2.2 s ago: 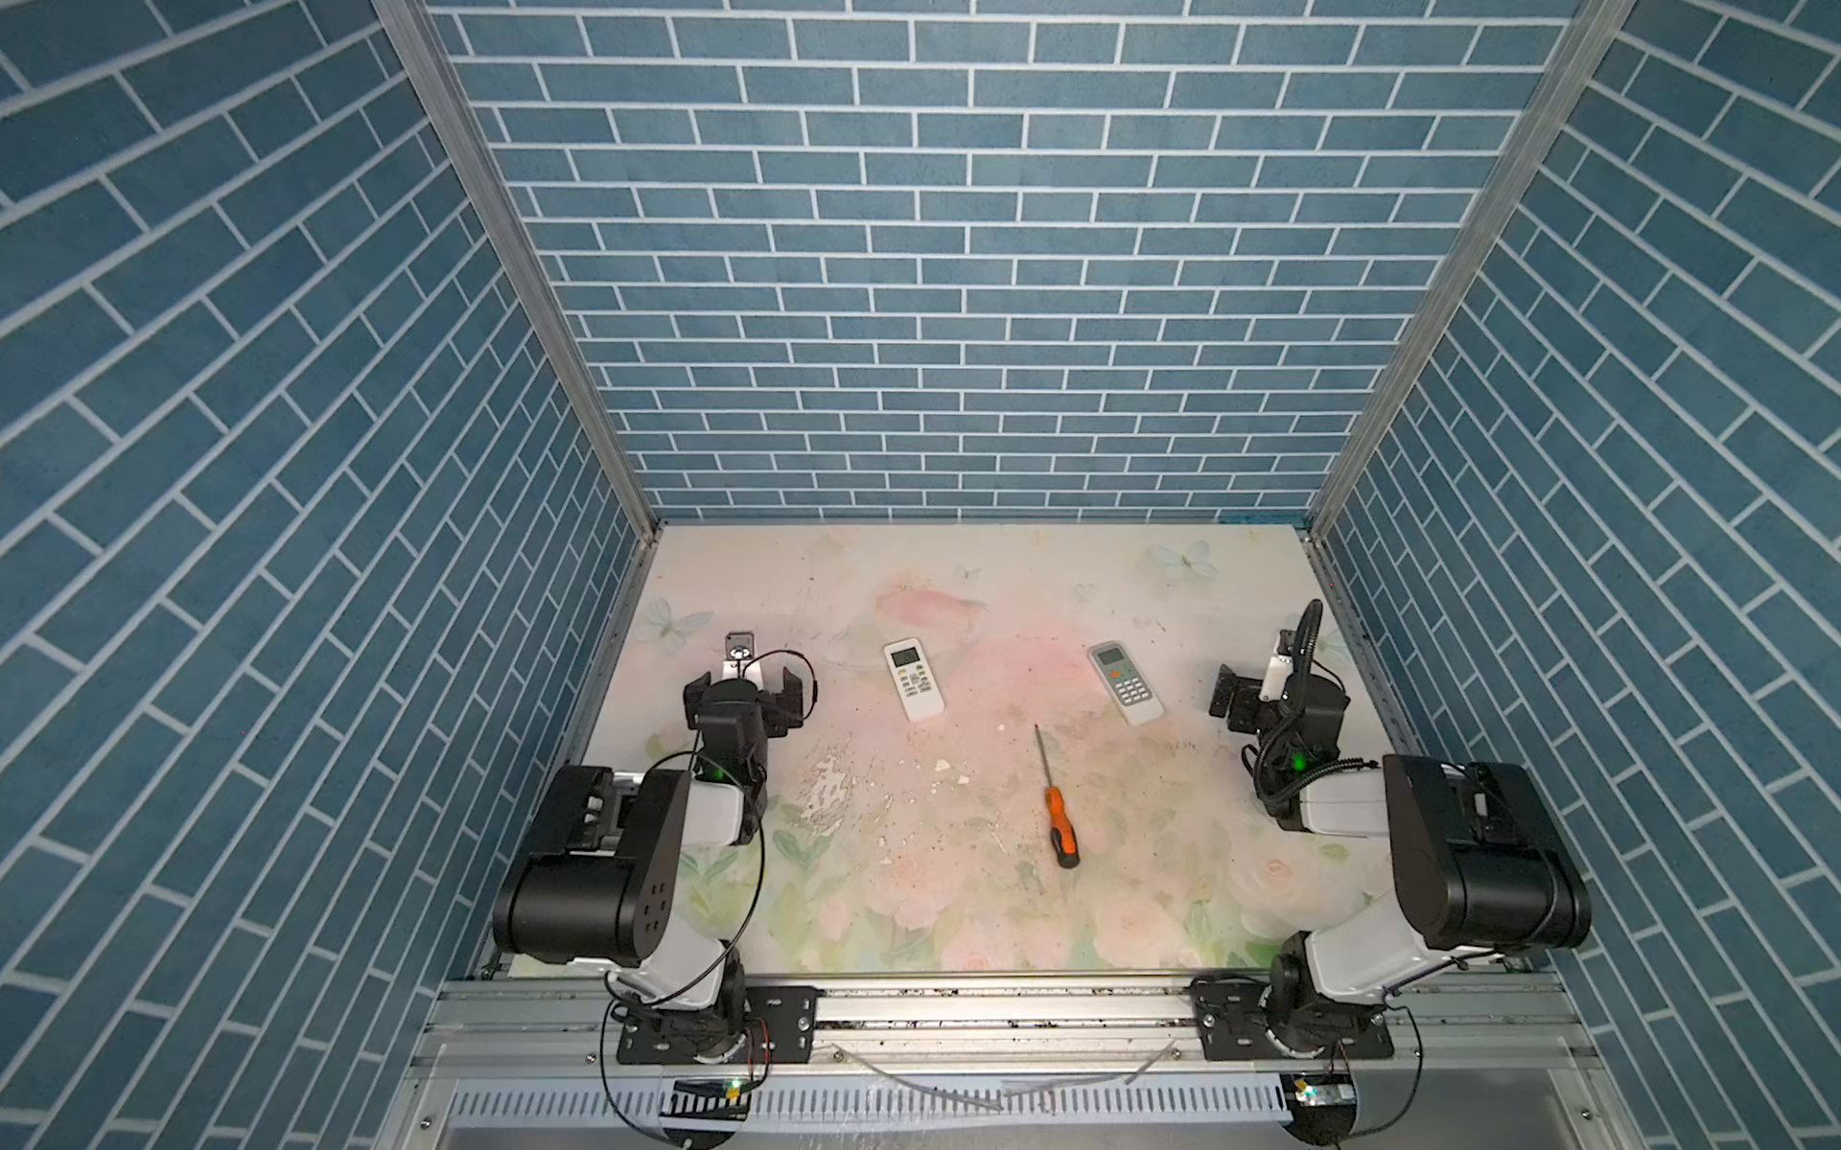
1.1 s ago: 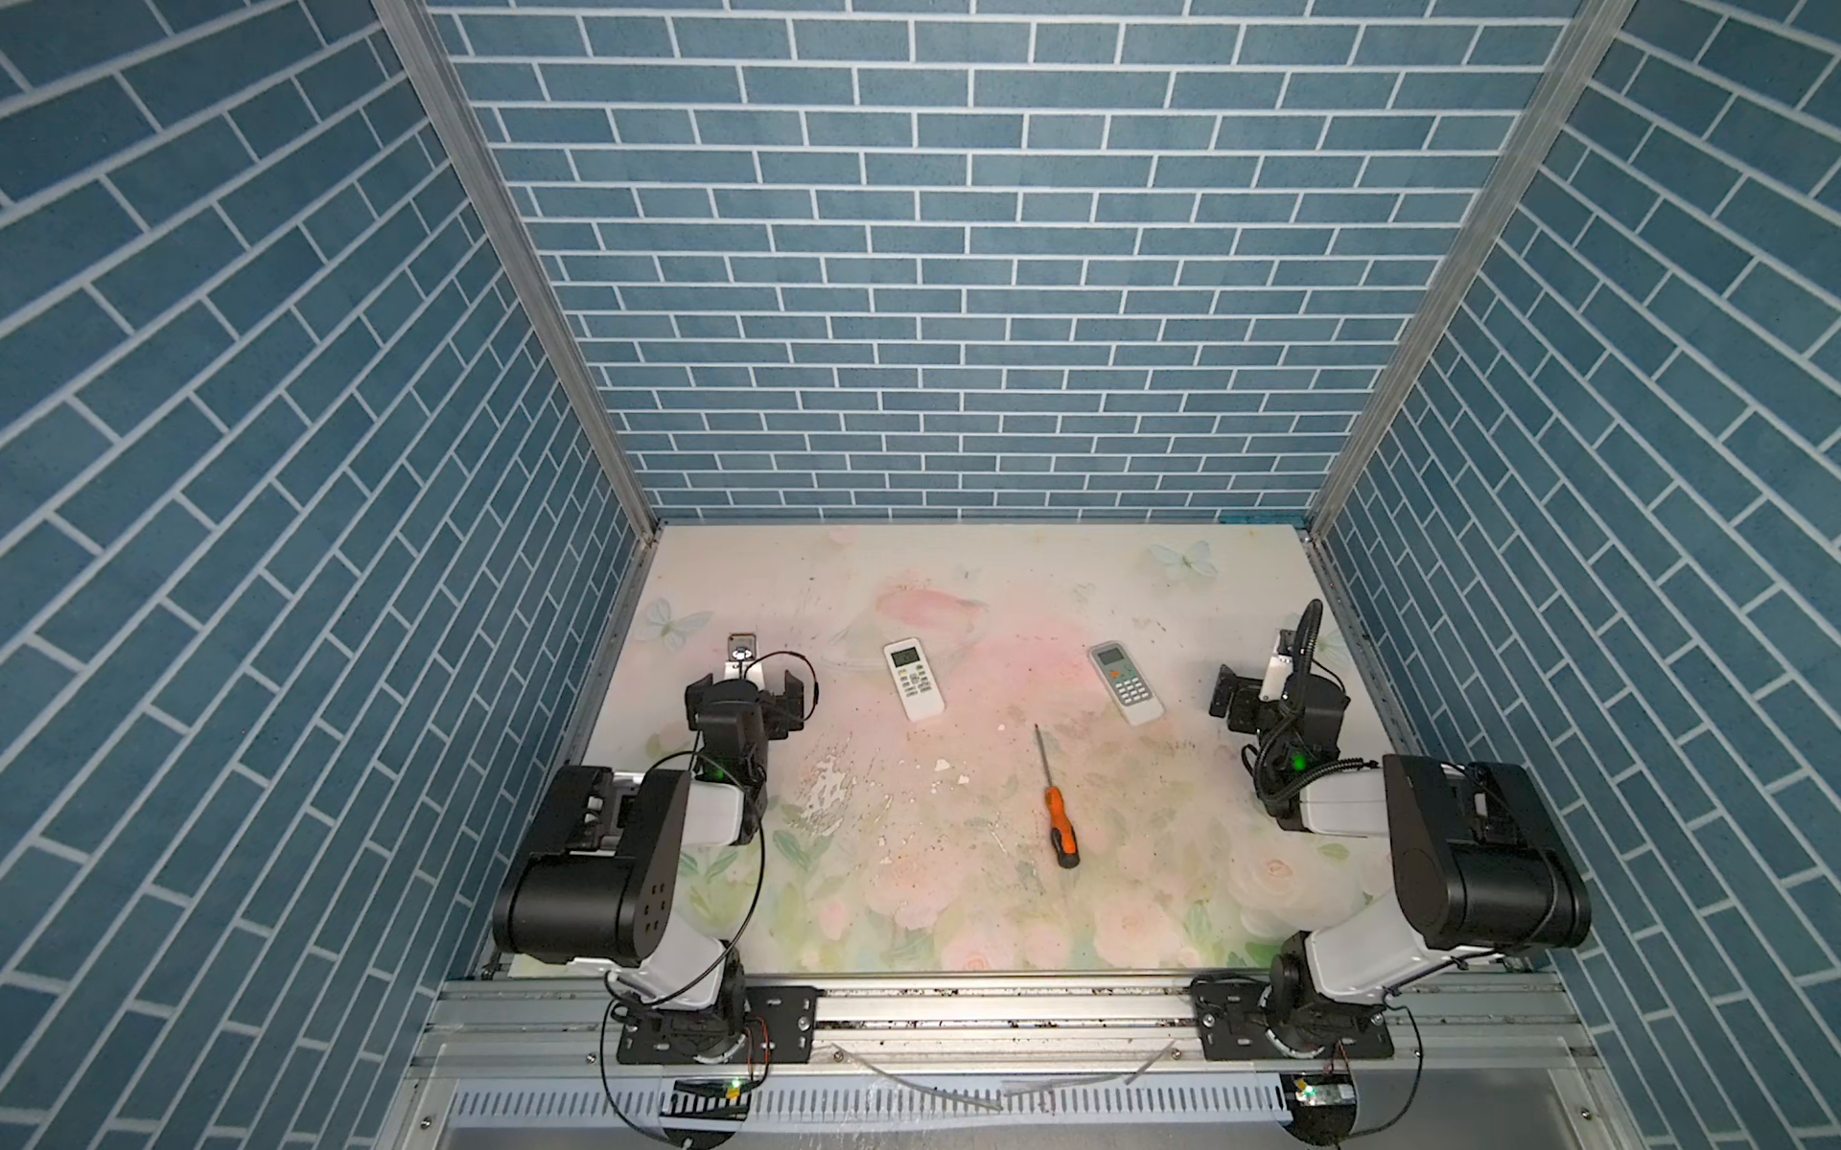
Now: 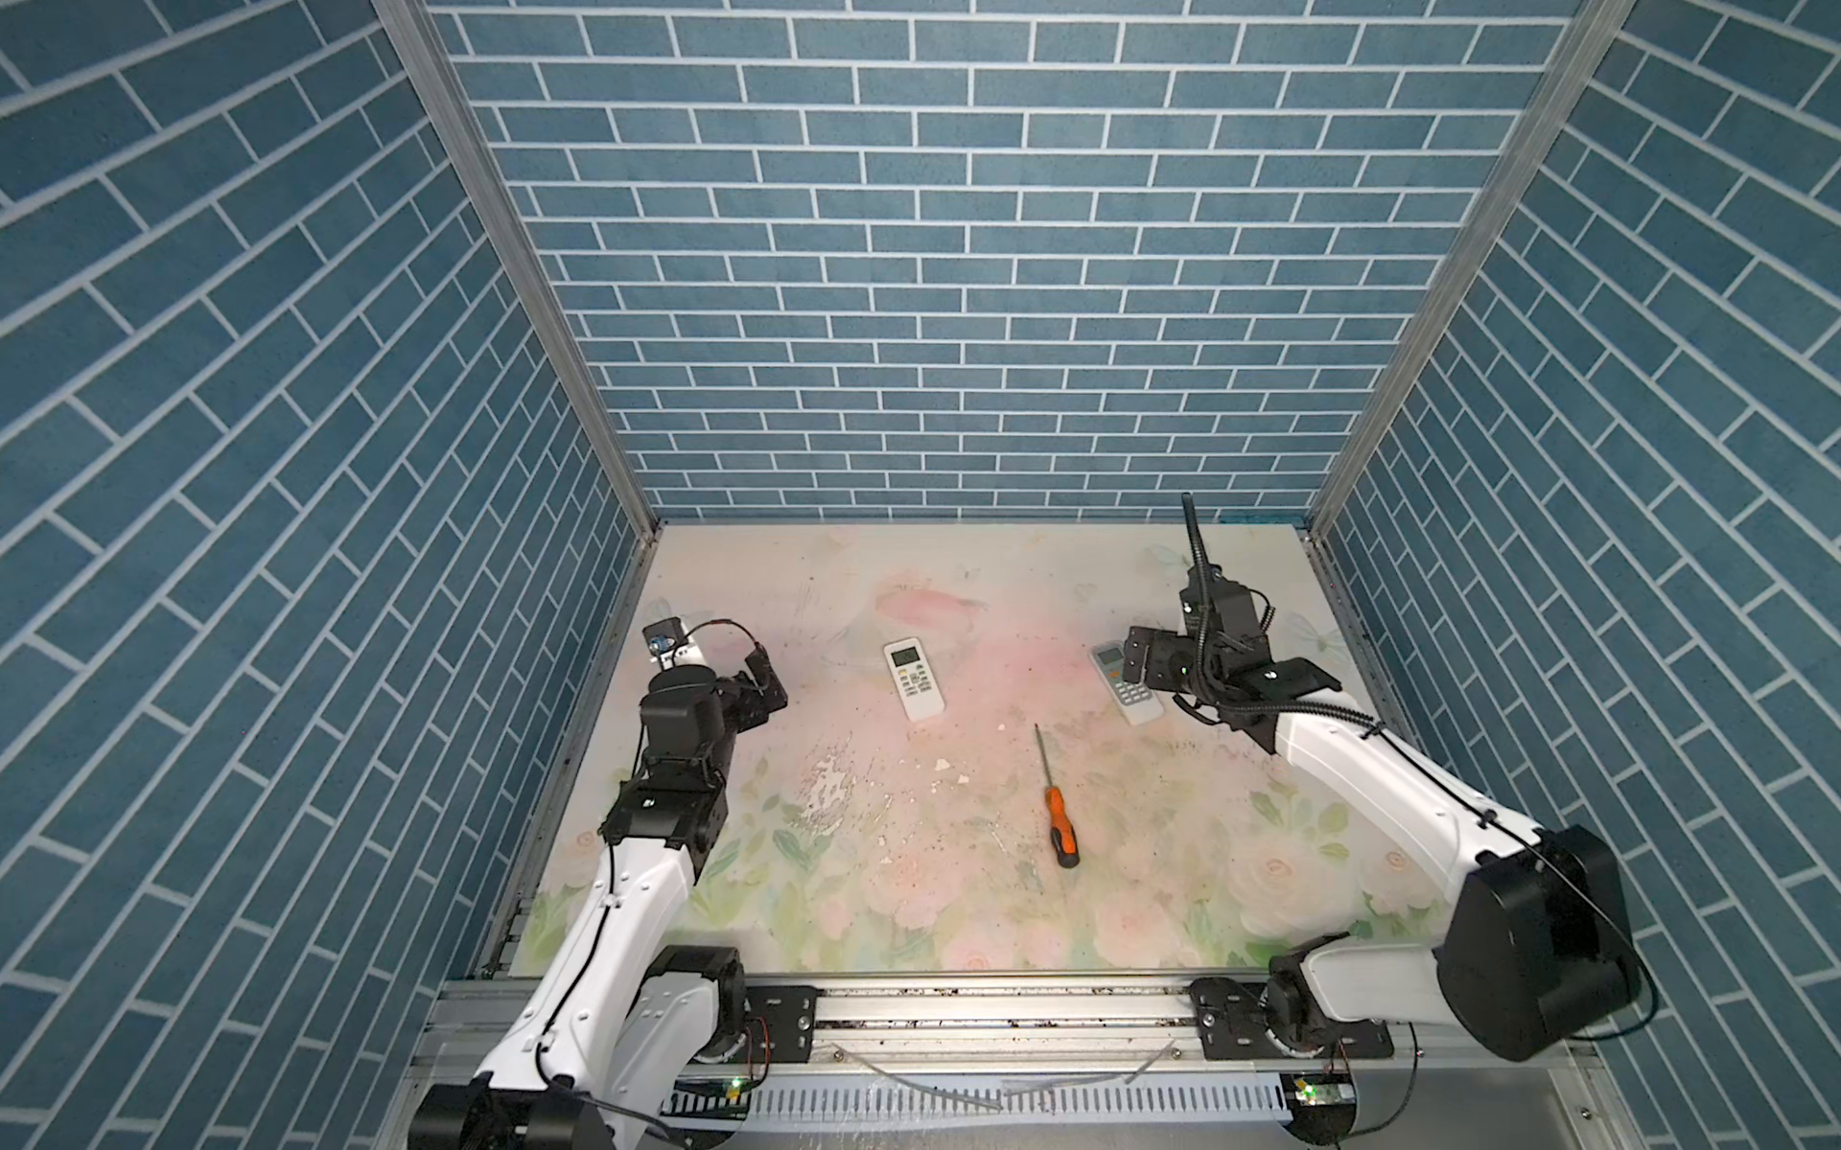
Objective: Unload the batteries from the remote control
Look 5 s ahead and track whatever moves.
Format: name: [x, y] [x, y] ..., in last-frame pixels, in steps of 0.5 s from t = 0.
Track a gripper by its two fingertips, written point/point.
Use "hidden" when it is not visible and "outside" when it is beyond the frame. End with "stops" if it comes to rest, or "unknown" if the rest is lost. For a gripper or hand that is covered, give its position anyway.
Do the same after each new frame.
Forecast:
white remote control with grey keypad: [1125, 681] [1125, 681] [1125, 681] [1125, 681] [1125, 681] [1111, 673] [1087, 658] [1081, 664] [1079, 664] [1078, 660] [1072, 650]
robot's left gripper: [692, 678]/[762, 651] [722, 700]/[789, 673] [763, 697]/[831, 677] [773, 693]/[842, 673] [788, 685]/[856, 665] [888, 671]/[942, 660] [1001, 662]/[1036, 648] [1033, 639]/[1057, 625] [1049, 634]/[1062, 626] [1060, 624]/[1064, 620] [1057, 617]/[1060, 614]
robot's right gripper: [1130, 645]/[1200, 655] [1098, 685]/[1158, 678] [1106, 703]/[1163, 692] [1112, 714]/[1161, 706] [1117, 713]/[1151, 706] [1108, 714]/[1142, 705] [1083, 703]/[1117, 691] [1075, 711]/[1108, 698] [1069, 704]/[1102, 690] [1070, 705]/[1103, 691] [1062, 695]/[1109, 677]

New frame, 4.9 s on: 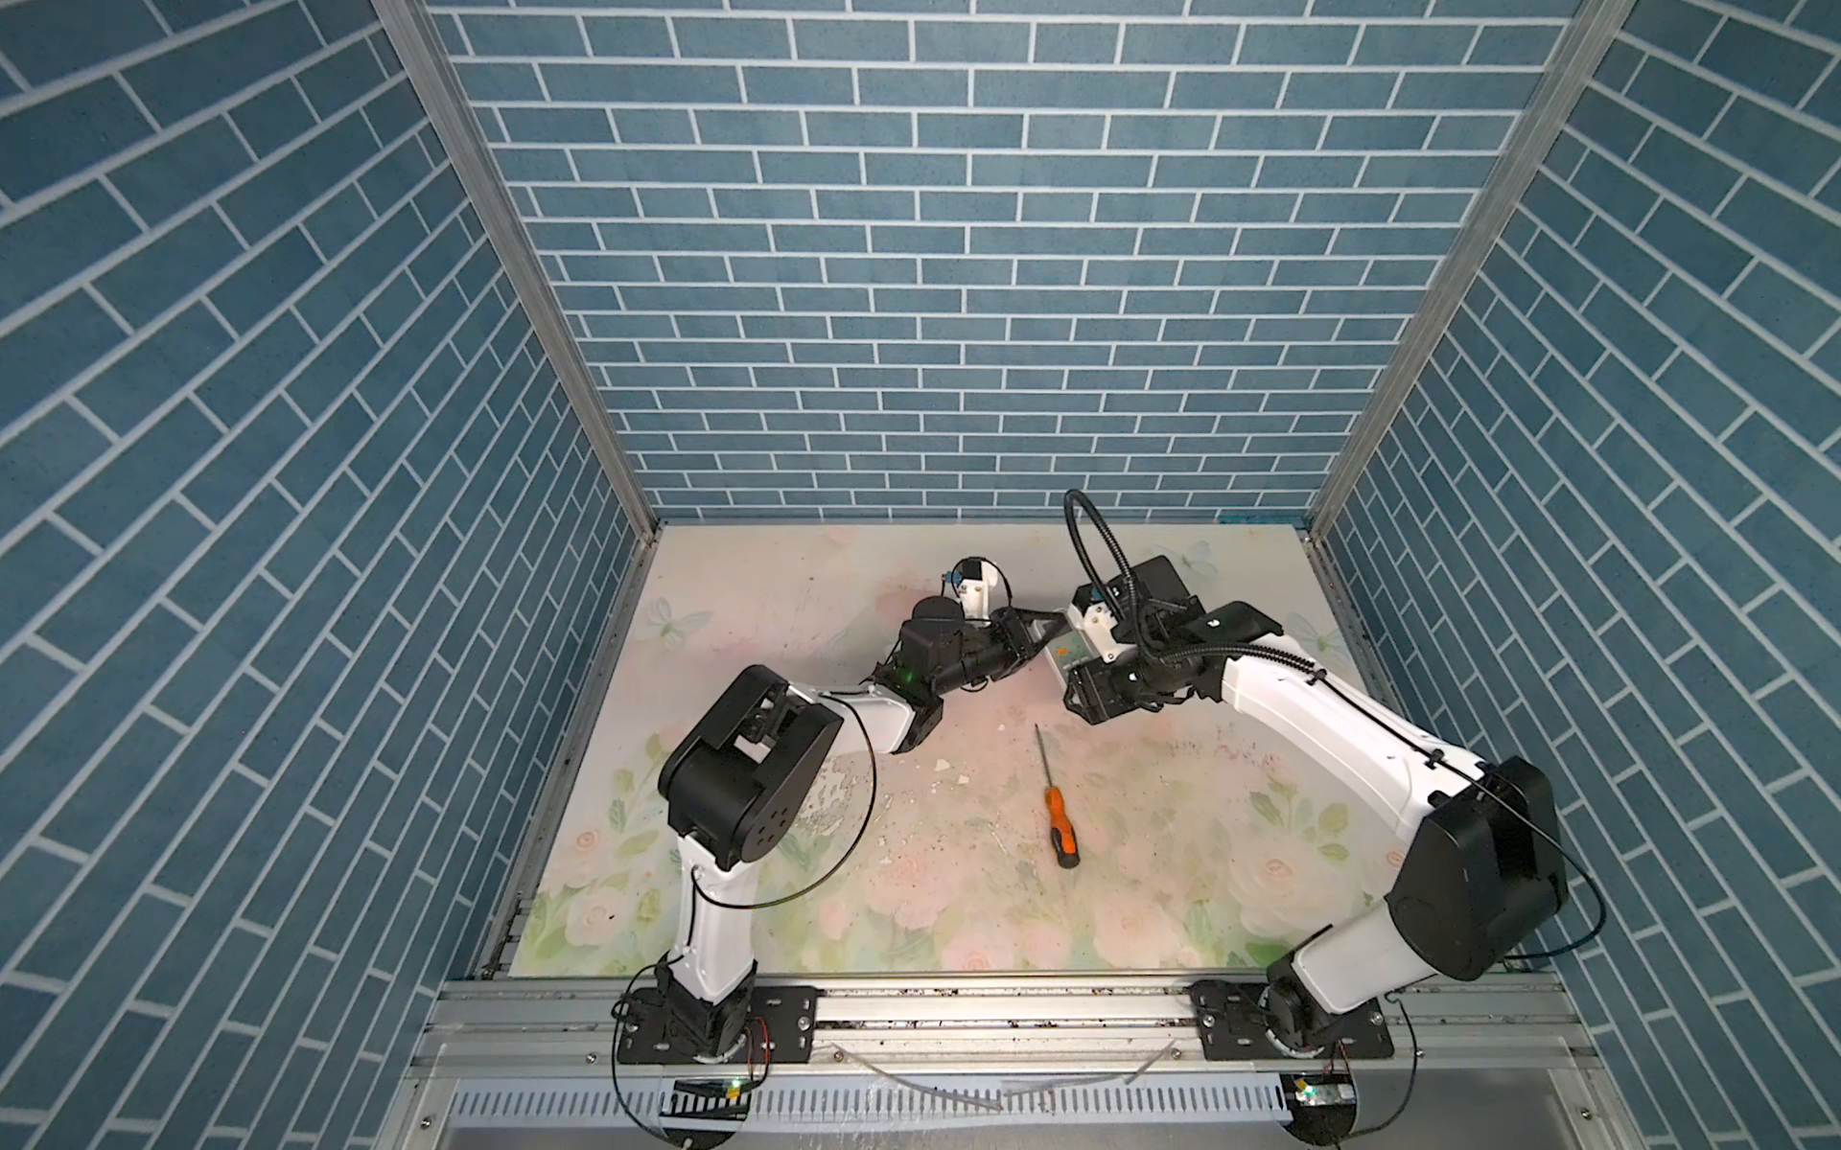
white remote control with grey keypad: [1076, 655] [1056, 630] [1050, 612] [1056, 609] [1059, 598] [1057, 600] [1054, 607] [1062, 611] [1076, 609] [1067, 635] [1041, 644]
robot's left gripper: [1059, 621]/[1062, 618] [1036, 596]/[1038, 593] [1025, 572]/[1027, 569] [1036, 571]/[1037, 568] [1035, 560]/[1036, 557] [1034, 554]/[1034, 551] [1030, 557]/[1032, 549] [1004, 580]/[1008, 567] [950, 600]/[976, 559] [954, 657]/[990, 613] [981, 661]/[1009, 614]
robot's right gripper: [1067, 703]/[1105, 687] [1065, 667]/[1117, 658] [1064, 627]/[1096, 635] [1044, 609]/[1063, 615] [1049, 595]/[1058, 598] [1049, 590]/[1054, 592] [1045, 601]/[1049, 602] [1047, 606]/[1052, 608] [1076, 614]/[1085, 611] [1072, 650]/[1082, 642] [1049, 667]/[1057, 657]

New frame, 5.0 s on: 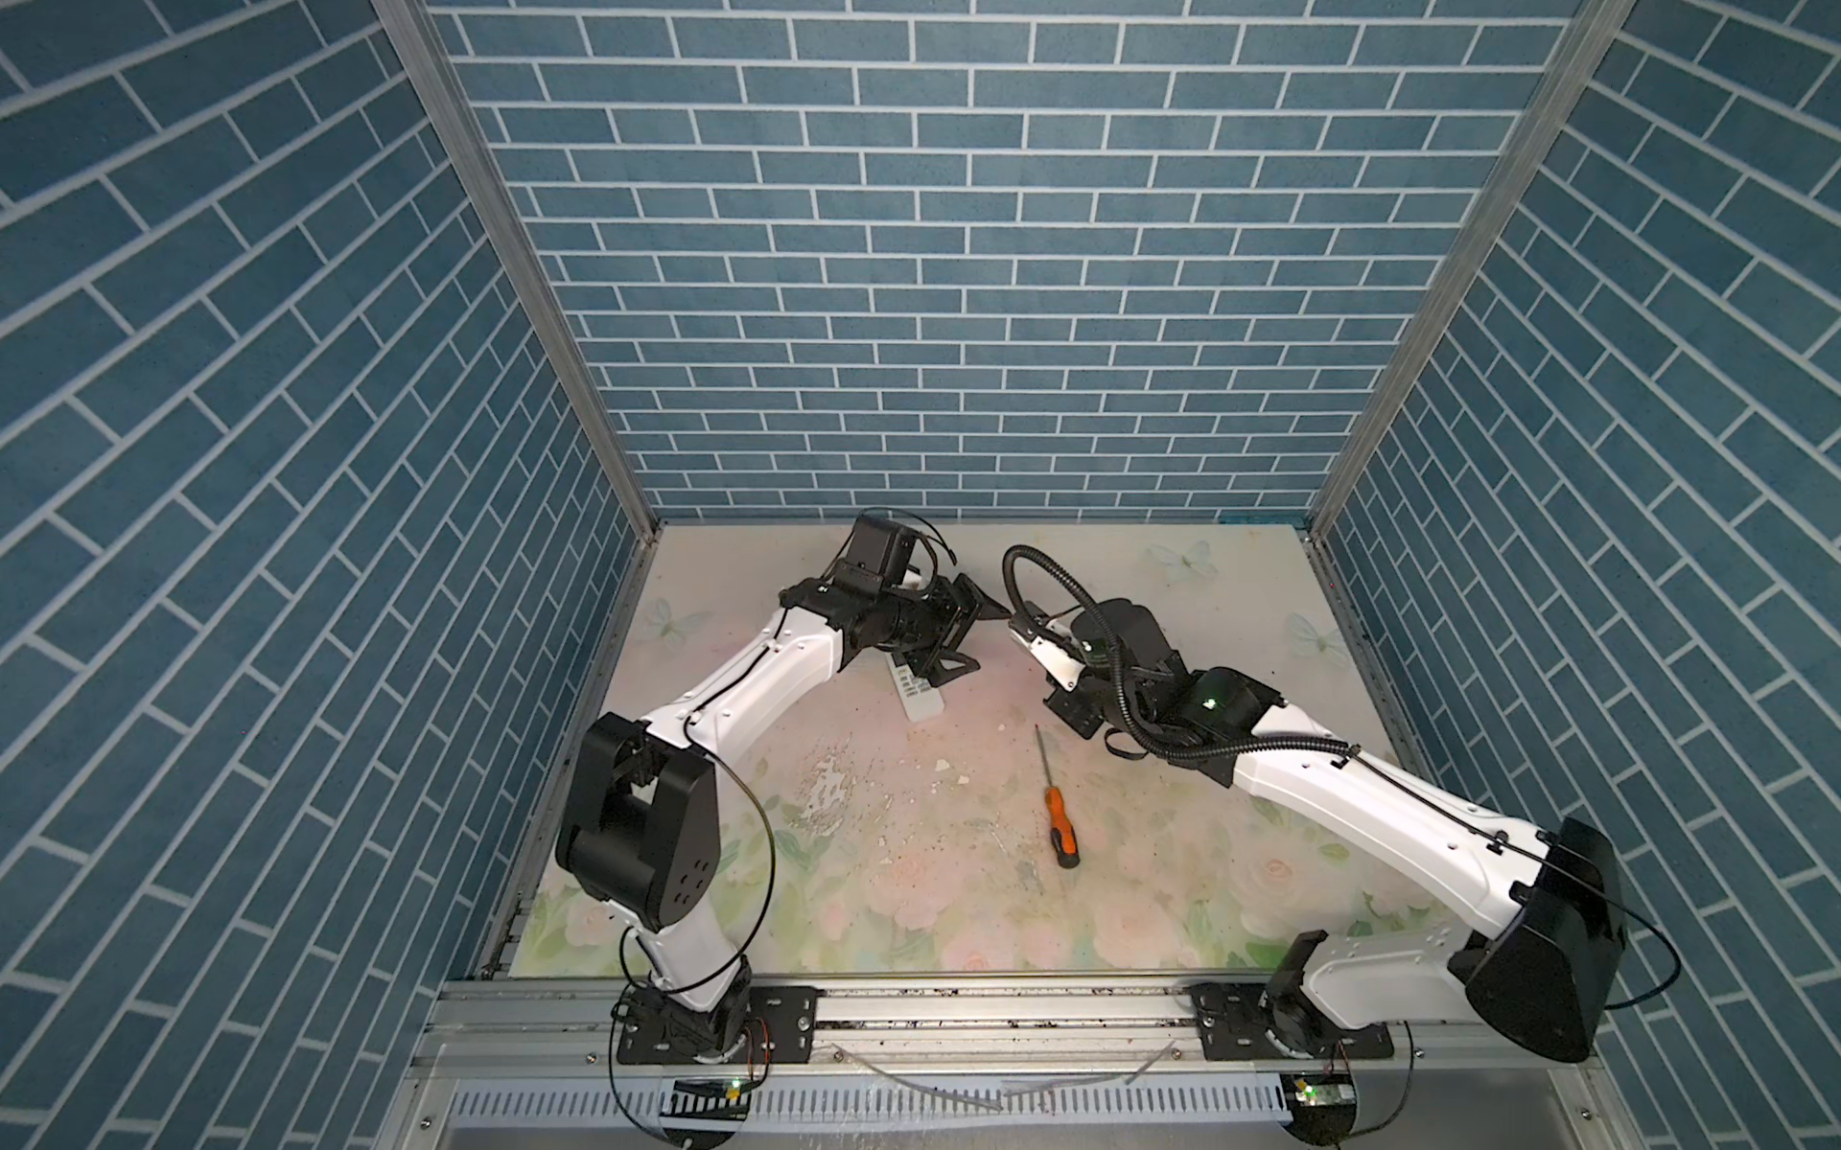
white remote control with grey keypad: [1041, 644] [1025, 650] [1014, 652] [1008, 650] [1002, 650] [1003, 643] [1013, 631] [1025, 613] [1022, 599] stops
robot's left gripper: [981, 661]/[1009, 614] [1008, 651]/[1026, 614] [1012, 652]/[1026, 620] [1023, 648]/[1030, 628] [1025, 645]/[1029, 632] [1031, 628]/[1034, 618] [1029, 609]/[1031, 599] [1014, 600]/[1014, 591] [991, 571]/[991, 565] [992, 557]/[992, 552] [996, 554]/[995, 549]
robot's right gripper: [1049, 667]/[1057, 657] [1038, 676]/[1045, 665] [1034, 671]/[1041, 660] [1029, 660]/[1036, 649] [1029, 662]/[1035, 650] [1014, 660]/[1031, 632] [1008, 668]/[1058, 604] [1030, 631]/[1098, 587] [1074, 604]/[1121, 616] [1056, 588]/[1087, 606] [1044, 602]/[1068, 617]

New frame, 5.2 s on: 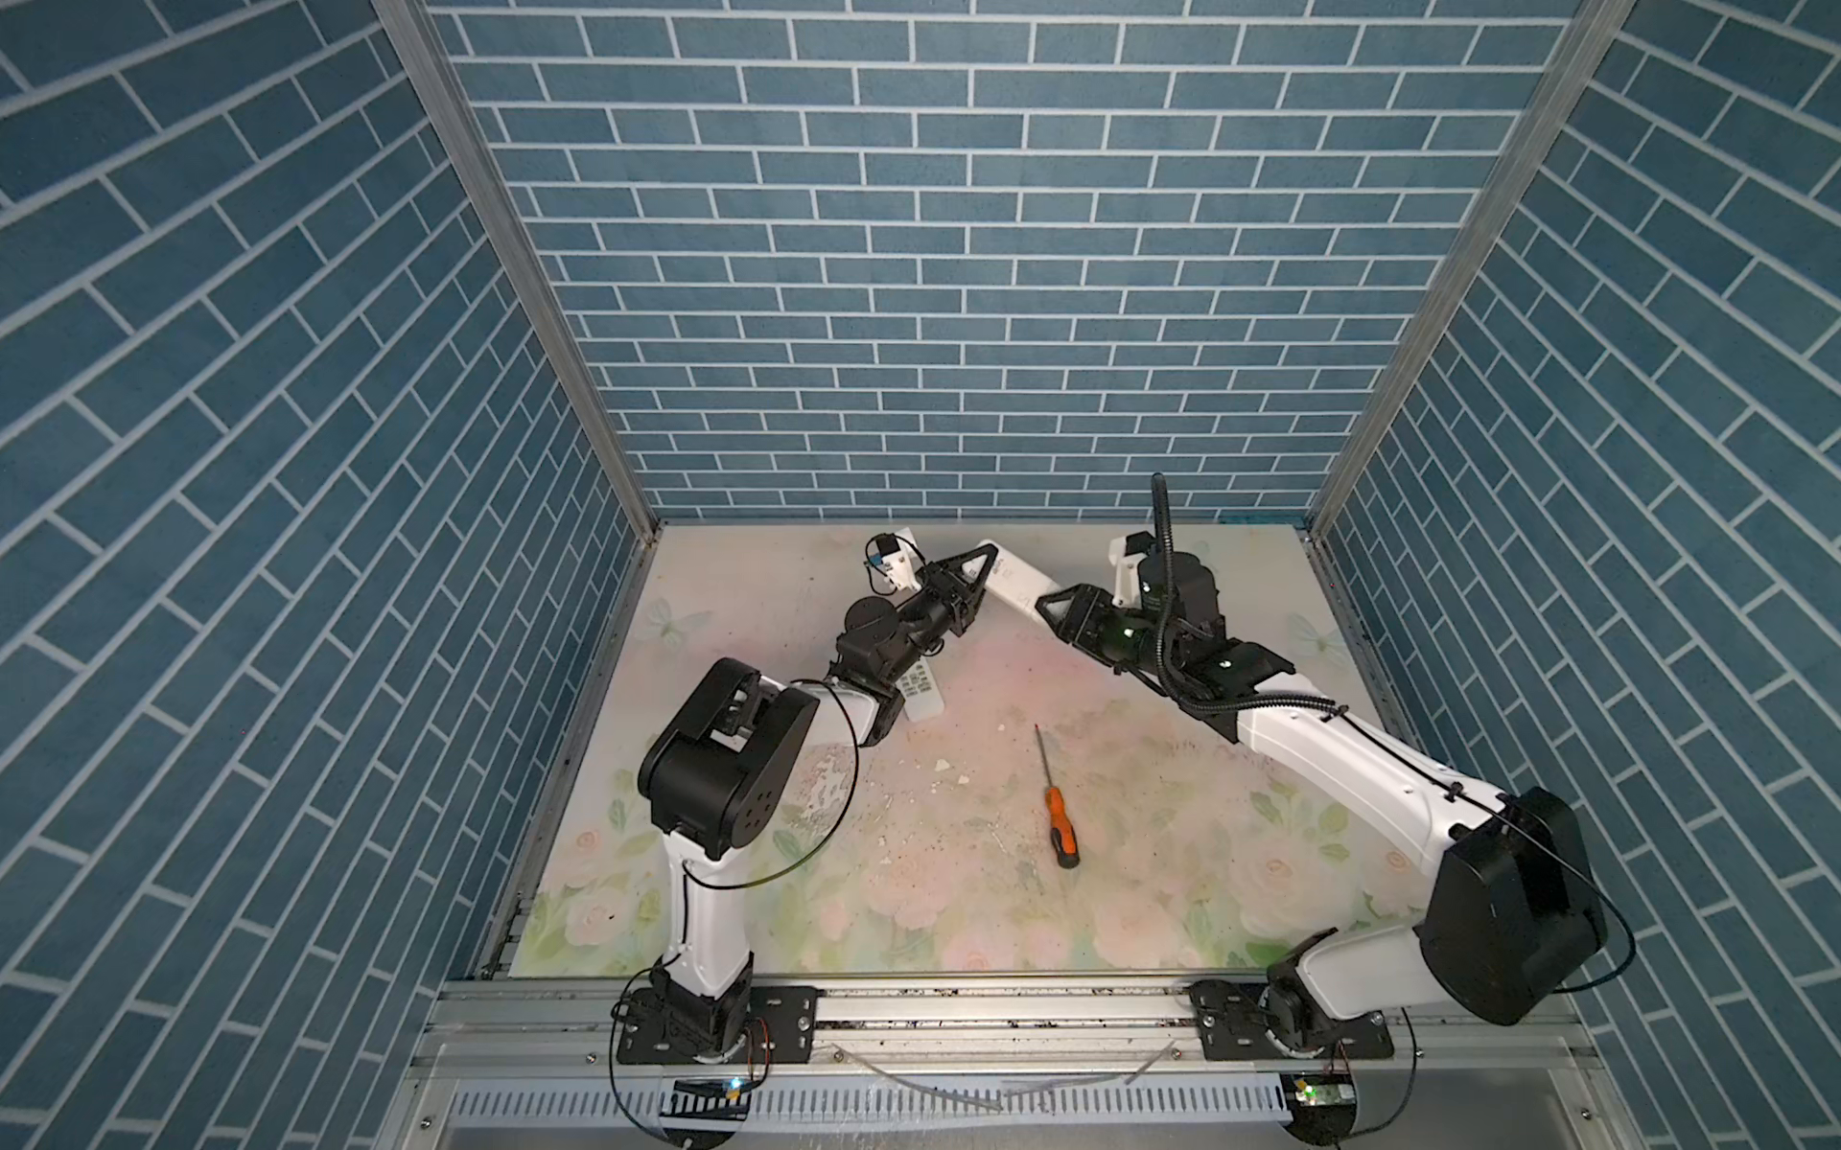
white remote control with grey keypad: [1024, 586] [1021, 584] [1024, 584] [1024, 581] [1023, 579] [1021, 578] [1010, 602] [992, 655] [959, 765] [943, 794] [937, 802]
small white battery cover: [1050, 607] [1050, 604] [1050, 604] [1053, 601] [1061, 604] [1067, 607] [1104, 607] [1133, 607] hidden hidden hidden
robot's left gripper: [996, 553]/[995, 549] [993, 552]/[993, 547] [995, 551]/[995, 546] [998, 550]/[997, 545] [999, 549]/[999, 545] [996, 550]/[996, 545] [996, 550]/[996, 545] [958, 619]/[960, 614] [922, 739]/[927, 734] [915, 764]/[920, 760] [901, 779]/[912, 769]
robot's right gripper: [1041, 601]/[1063, 615] [1044, 598]/[1056, 607] [1044, 595]/[1059, 606] [1048, 594]/[1064, 606] [1058, 598]/[1069, 606] [1060, 599]/[1067, 603] [1064, 590]/[1067, 592] [1138, 611]/[1142, 613] [1156, 658]/[1161, 659] [1152, 677]/[1157, 678] [1146, 680]/[1150, 681]

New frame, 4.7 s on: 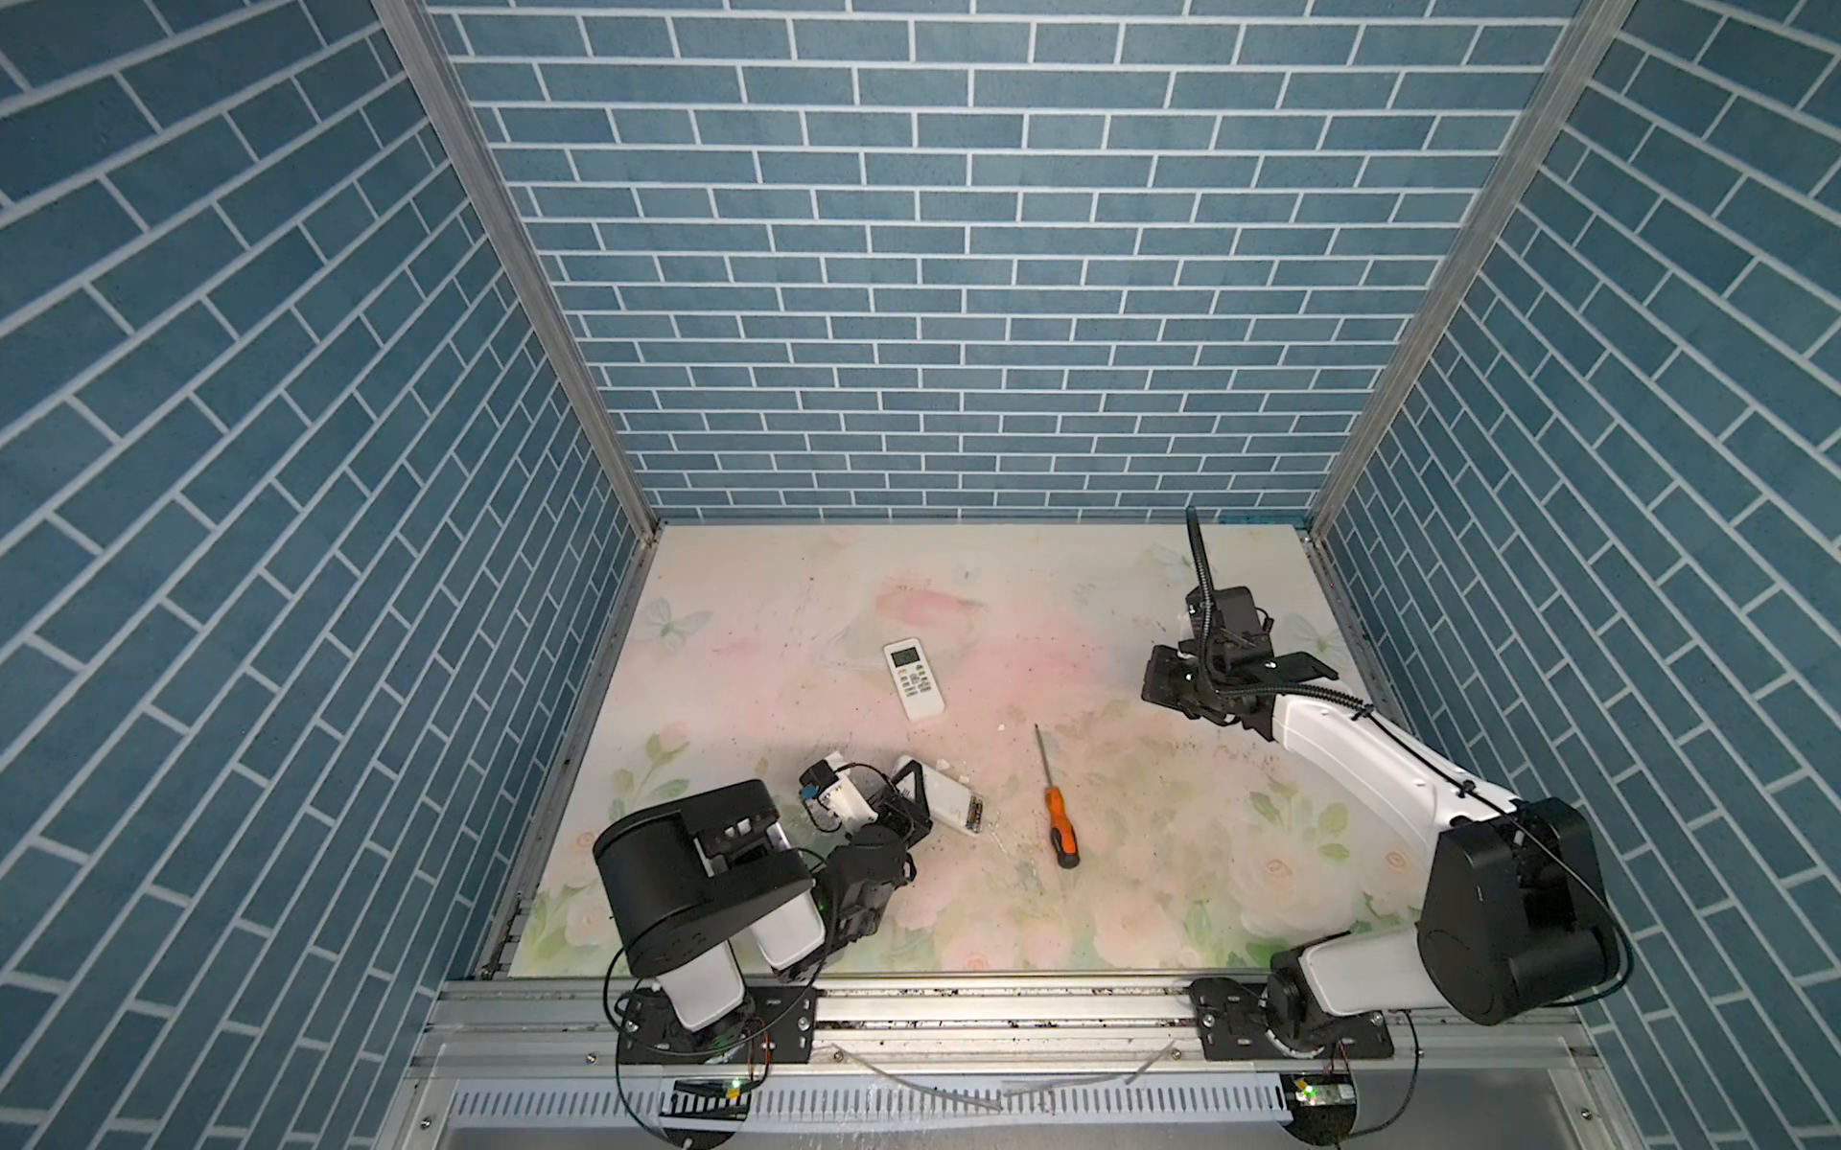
white remote control with grey keypad: [941, 796] [935, 805] [934, 816] [949, 818] [969, 823] [984, 825] [967, 828] stops
robot's left gripper: [912, 771]/[917, 766] [894, 788]/[908, 774] [885, 808]/[905, 790] [896, 812]/[917, 790] [922, 826]/[938, 801] [935, 835]/[946, 804] [913, 833]/[928, 798] [860, 838]/[908, 801] [805, 797]/[865, 764] [803, 763]/[868, 737] [831, 756]/[891, 729]
robot's right gripper: [1150, 679]/[1155, 680] [1139, 685]/[1144, 687] [1125, 701]/[1132, 703] [1113, 714]/[1131, 718] [1113, 703]/[1132, 706] [1105, 722]/[1126, 723] [1106, 723]/[1126, 724] [1087, 738]/[1108, 737] [1035, 802]/[1067, 798] [1051, 847]/[1084, 845] [1057, 840]/[1079, 837]

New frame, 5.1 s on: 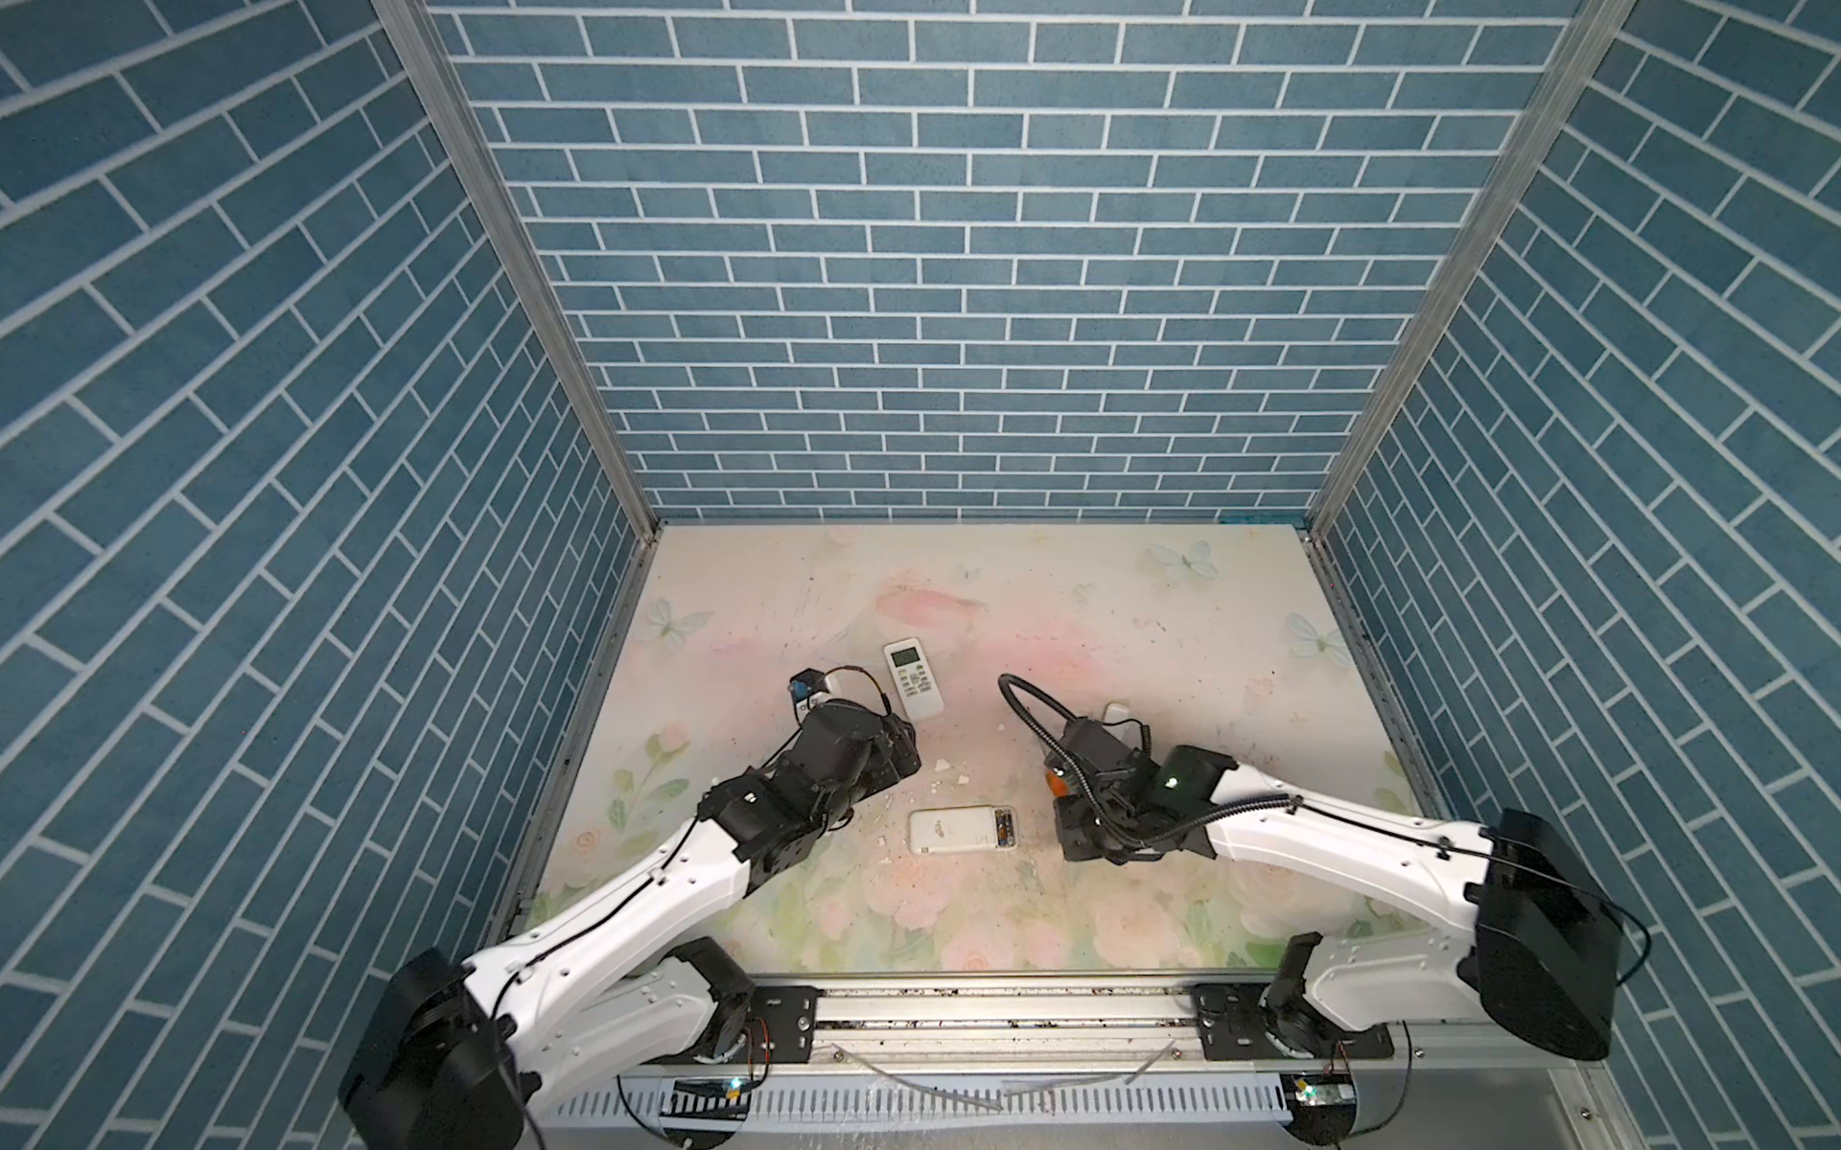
orange-handled screwdriver: [1059, 785] [1051, 747] [1039, 739] [1043, 737] [1047, 724] [1047, 718] [1046, 691] [1044, 664] [1046, 656] [1056, 655] [1067, 658]
robot's left gripper: [856, 758]/[911, 730] [964, 741]/[1003, 714] [1018, 720]/[1041, 697] [1037, 715]/[1048, 703] [1041, 715]/[1051, 704] [1047, 706]/[1053, 699] [1041, 677]/[1045, 669] [1039, 646]/[1042, 637] [1041, 635]/[1044, 626] [1051, 640]/[1054, 630] [1065, 648]/[1068, 639]
robot's right gripper: [1062, 832]/[1084, 829] [1063, 801]/[1084, 795] [1055, 796]/[1075, 789] [1054, 790]/[1074, 784] [1057, 776]/[1077, 770] [1058, 775]/[1077, 770] [1058, 740]/[1094, 734] [1063, 731]/[1098, 727] [1052, 704]/[1085, 697] [1053, 683]/[1084, 678] [1058, 668]/[1086, 664]

